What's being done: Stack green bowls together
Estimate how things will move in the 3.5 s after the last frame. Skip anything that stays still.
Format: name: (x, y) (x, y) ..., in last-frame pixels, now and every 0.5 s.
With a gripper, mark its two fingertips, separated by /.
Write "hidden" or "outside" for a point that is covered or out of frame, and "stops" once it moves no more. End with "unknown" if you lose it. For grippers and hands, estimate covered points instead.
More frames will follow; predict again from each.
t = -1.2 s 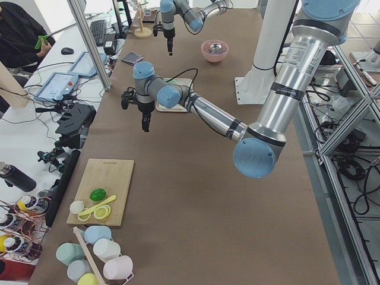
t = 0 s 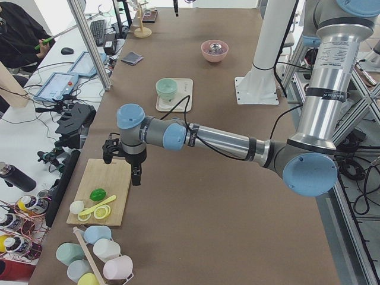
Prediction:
robot's left gripper: (138, 184)/(139, 165) (144, 192)/(144, 172) (153, 199)/(152, 180) (158, 204)/(156, 184) stops
robot's right gripper: (177, 17)/(177, 11) (185, 11)/(184, 6) (187, 9)/(187, 4) (187, 8)/(187, 2) (184, 5)/(185, 0) stops

